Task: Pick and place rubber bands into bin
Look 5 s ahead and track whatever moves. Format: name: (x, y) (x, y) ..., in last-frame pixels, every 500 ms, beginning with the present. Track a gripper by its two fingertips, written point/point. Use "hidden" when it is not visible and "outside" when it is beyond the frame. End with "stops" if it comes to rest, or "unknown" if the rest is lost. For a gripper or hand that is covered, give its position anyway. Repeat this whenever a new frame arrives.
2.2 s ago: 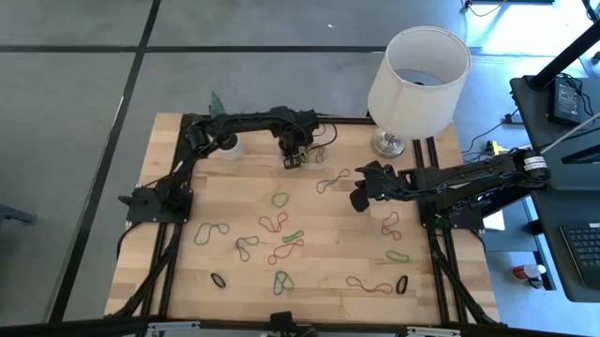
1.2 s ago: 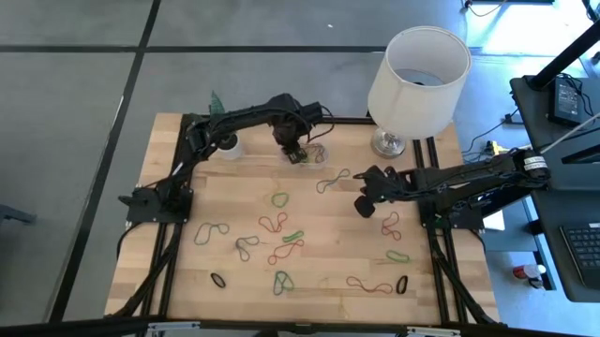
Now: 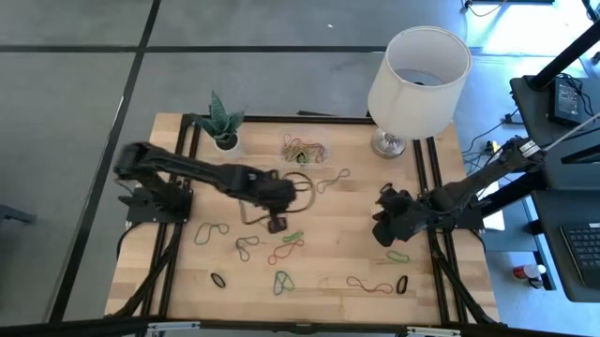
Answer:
black rubber band: (402, 285) hidden hidden hidden hidden hidden hidden hidden (313, 144) stops
robot's left gripper: (289, 207)/(289, 207) (253, 213)/(253, 213) (248, 216)/(248, 216) (247, 219)/(247, 219) (248, 212)/(248, 212) (249, 196)/(249, 196) (250, 185)/(250, 185) (250, 184)/(250, 184) (250, 184)/(250, 184) (250, 190)/(251, 194) (245, 201)/(246, 209)
robot's right gripper: (374, 218)/(374, 218) (396, 250)/(398, 250) (401, 281)/(412, 278) (397, 288)/(401, 287) (386, 255)/(386, 255) (312, 177)/(312, 177) (296, 147)/(296, 147) (310, 146)/(313, 142) (311, 142)/(315, 137) (332, 182)/(332, 182) (359, 219)/(359, 219)

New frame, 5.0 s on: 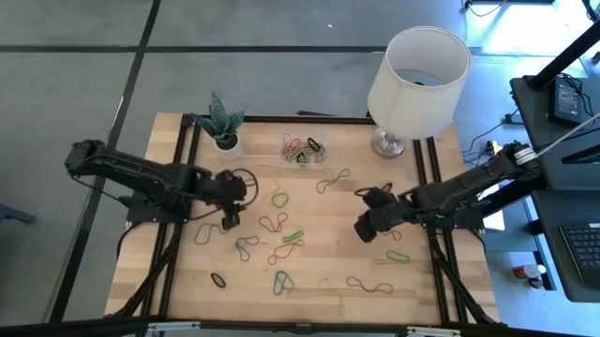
grey twisted rubber band: (247, 247) hidden hidden hidden hidden (321, 139) (319, 148) stops
robot's left gripper: (245, 201)/(246, 209) (238, 230)/(242, 237) (238, 239)/(241, 243) (246, 241)/(246, 241) (285, 207)/(285, 207) (308, 142)/(308, 143) (313, 146)/(313, 147) (311, 149)/(312, 153) (304, 136)/(307, 143) (284, 155)/(284, 156) (277, 211)/(277, 211)
robot's right gripper: (359, 219)/(359, 219) (371, 225)/(371, 225) (378, 227)/(378, 227) (384, 223)/(384, 223) (384, 223)/(384, 223) (379, 215)/(379, 215) (374, 206)/(374, 206) (373, 199)/(373, 199) stops

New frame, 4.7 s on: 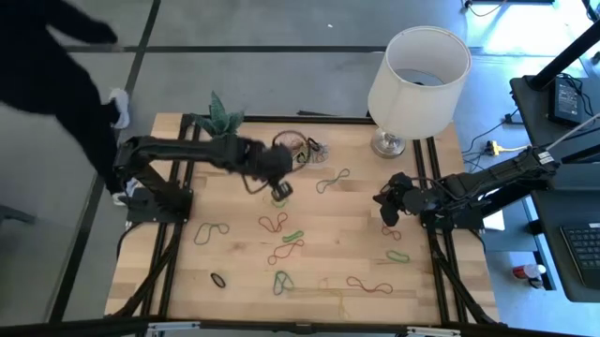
narrow green rubber band: (293, 237) (293, 237) (293, 237) (293, 237) hidden hidden hidden hidden (304, 153) stops
robot's left gripper: (283, 174)/(283, 174) (270, 226)/(270, 226) (255, 230)/(255, 230) (239, 221)/(239, 221) (239, 223)/(239, 223) (239, 222)/(239, 222) (243, 208)/(243, 208) (244, 197)/(244, 197) (244, 195)/(244, 195) (244, 198)/(244, 198) (244, 193)/(245, 199)
robot's right gripper: (373, 199)/(373, 199) (368, 200)/(368, 199) (336, 219)/(336, 219) (301, 237)/(302, 231) (298, 239)/(299, 232) (296, 224)/(296, 224) (294, 161)/(295, 161) (295, 142)/(295, 142) (292, 137)/(294, 134) (290, 148)/(294, 144) (310, 201)/(310, 200)

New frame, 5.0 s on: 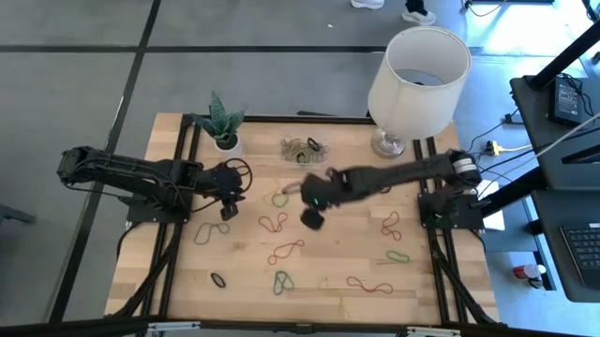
grey looped rubber band: (211, 232) (211, 232) (211, 232) (211, 232) (211, 232) hidden hidden (294, 152) (284, 148) stops
robot's left gripper: (244, 193)/(245, 199) (233, 198)/(235, 206) (219, 217)/(220, 225) (213, 224)/(215, 231) (231, 227)/(231, 227) (274, 198)/(274, 198) (312, 141)/(312, 141) (311, 149)/(311, 149) (290, 152)/(290, 152) (303, 148)/(304, 151) (318, 149)/(319, 154)
robot's right gripper: (310, 201)/(310, 200) (346, 237)/(346, 236) (362, 231)/(362, 231) (366, 229)/(366, 228) (366, 228)/(366, 228) (366, 226)/(366, 226) (366, 226)/(366, 226) (363, 215)/(363, 215) stops

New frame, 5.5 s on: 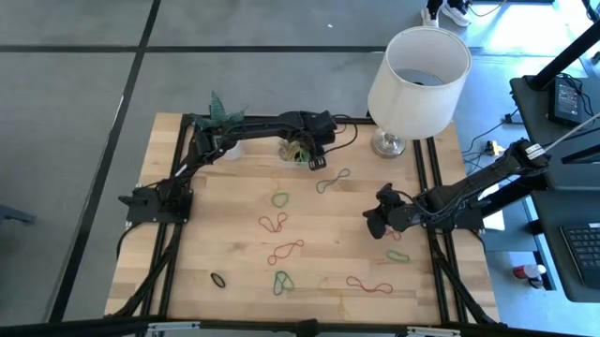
robot's left gripper: (319, 148)/(321, 154) (299, 149)/(301, 154) (295, 185)/(295, 185) (269, 206)/(269, 206) (253, 198)/(253, 198) (243, 194)/(243, 194) (239, 187)/(239, 187) stops
robot's right gripper: (363, 215)/(363, 215) (363, 217)/(363, 217) (363, 215)/(363, 215) (392, 218)/(393, 218) (386, 230)/(393, 226) (384, 232)/(385, 232) (358, 214)/(358, 214) (307, 160)/(307, 159) (287, 133)/(287, 133) (286, 148)/(288, 146) (290, 150)/(298, 142)

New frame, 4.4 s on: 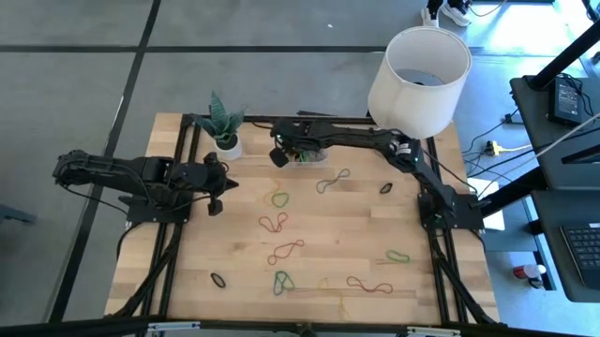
robot's left gripper: (239, 185)/(239, 185) (239, 184)/(239, 185) (241, 183)/(241, 184) (241, 183)/(241, 184) (245, 193)/(245, 193) (244, 214)/(244, 214) (224, 250)/(225, 256) (221, 271)/(217, 283) (223, 280)/(223, 280) (282, 230)/(282, 230) (303, 150)/(303, 150)
robot's right gripper: (287, 146)/(289, 144) (288, 151)/(296, 144) (293, 152)/(301, 144) (298, 150)/(304, 143) (313, 169)/(313, 169) (360, 204)/(360, 204) (375, 213)/(375, 213) (375, 214)/(375, 214) (375, 214)/(375, 214) (361, 215)/(361, 215) (357, 210)/(358, 209)

